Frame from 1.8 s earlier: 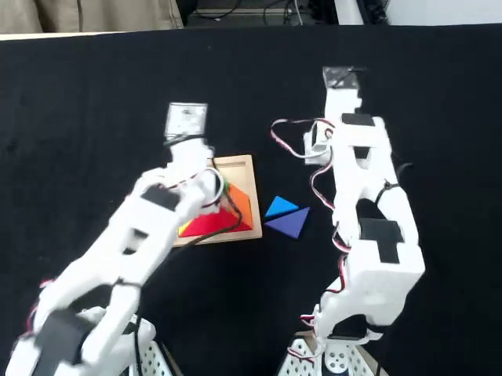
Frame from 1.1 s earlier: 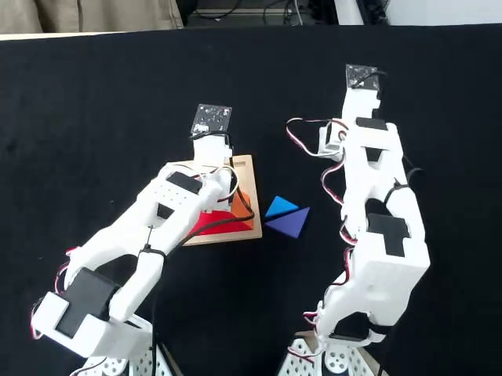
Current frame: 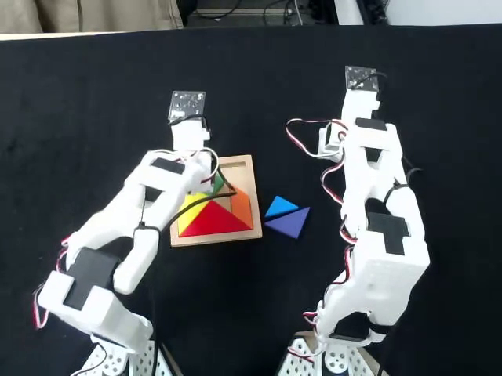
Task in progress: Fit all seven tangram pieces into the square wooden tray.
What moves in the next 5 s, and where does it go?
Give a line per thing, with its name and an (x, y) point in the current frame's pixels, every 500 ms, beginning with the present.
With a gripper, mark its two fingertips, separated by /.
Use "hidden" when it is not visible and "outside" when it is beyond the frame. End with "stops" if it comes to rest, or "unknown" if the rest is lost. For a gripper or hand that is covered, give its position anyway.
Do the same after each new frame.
left gripper: (191, 184)/(212, 176) (195, 184)/(215, 176) (194, 178)/(214, 171) (193, 172)/(213, 165) (207, 174)/(225, 168) (216, 173)/(235, 168) (256, 204)/(277, 207) (270, 215)/(292, 222) (268, 208)/(290, 217) (266, 203)/(285, 209) (266, 190)/(285, 195)
right gripper: (355, 155)/(345, 154) (355, 155)/(345, 154) (355, 155)/(345, 154) (355, 155)/(345, 154) (355, 155)/(345, 154) (355, 155)/(345, 154) (378, 158)/(368, 155) stops

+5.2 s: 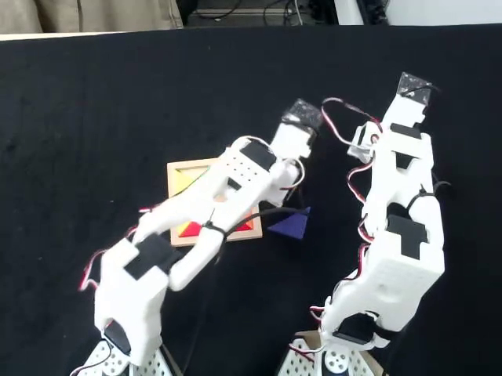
left gripper: (267, 185)/(285, 190) (247, 191)/(269, 192) (263, 193)/(290, 200) (265, 189)/(292, 196) (266, 185)/(294, 193) (268, 182)/(296, 190) stops

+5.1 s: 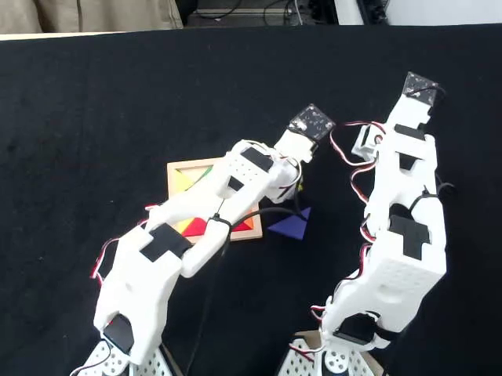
left gripper: (271, 180)/(299, 188) (271, 180)/(293, 185) (267, 177)/(287, 181) (264, 174)/(287, 178) (264, 169)/(293, 174) (266, 166)/(294, 171) (266, 167)/(291, 171) (266, 167)/(285, 171) stops

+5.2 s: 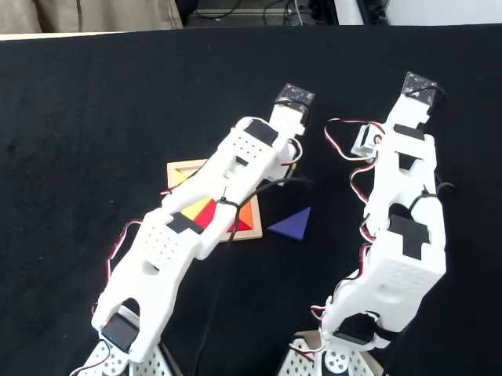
blue triangle piece: hidden hidden (187, 157) (188, 172) (191, 173) (199, 177) (200, 178) (198, 179) (190, 179) (183, 178) (183, 178)
left gripper: (270, 167)/(284, 172) (245, 154)/(260, 159) (207, 152)/(221, 156) (189, 169)/(201, 174) (192, 170)/(205, 174) (198, 169)/(215, 174) (185, 157)/(209, 163) (181, 167)/(203, 175) (172, 174)/(190, 183) (159, 170)/(176, 179) (159, 168)/(172, 176)

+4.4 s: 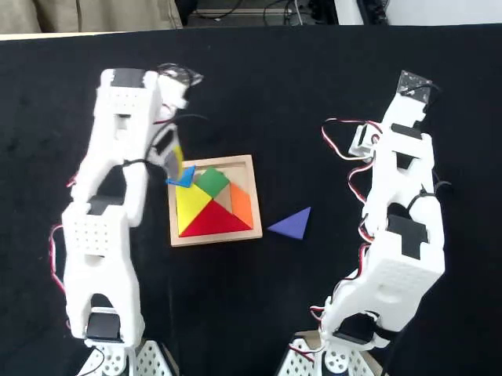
blue triangle piece: (183, 178) (183, 178) (183, 178) (183, 178) (183, 178) (184, 178) (186, 178) (197, 174) stops
left gripper: (159, 171)/(177, 179) (159, 169)/(173, 176) (158, 167)/(169, 173) (159, 171)/(169, 177) (160, 175)/(169, 180) (163, 178)/(171, 183) (165, 177)/(173, 181) (181, 174)/(189, 178) (191, 166)/(199, 171) (195, 160)/(203, 164) (203, 158)/(212, 163)

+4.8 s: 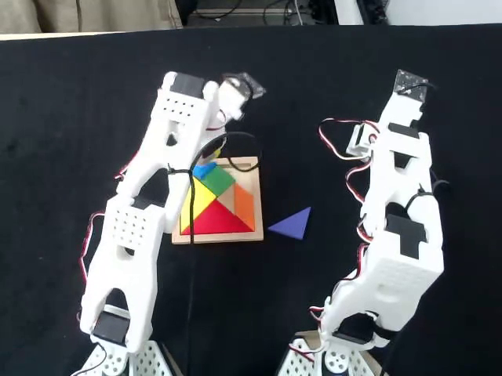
green square piece: (217, 181) (213, 181) (208, 182) stops
blue triangle piece: (201, 170) (195, 171) (189, 173) stops
purple triangle piece: (293, 225) (293, 225) (293, 225) (293, 225) (293, 225) (293, 225) (291, 224) (287, 224) (281, 226) hidden hidden
left gripper: (197, 156)/(206, 161) (212, 162)/(220, 167) (227, 169)/(235, 174) (227, 145)/(236, 150) (169, 184)/(179, 184) (146, 207)/(156, 205) (140, 207)/(149, 205) stops
right gripper: (379, 157)/(369, 154) (379, 157)/(369, 154) (379, 157)/(369, 154) (379, 157)/(369, 154) (361, 165)/(350, 164) (339, 190)/(329, 193) (323, 205)/(315, 210) (301, 202)/(292, 208) (271, 197)/(263, 204) (269, 213)/(260, 220) (271, 224)/(262, 231)

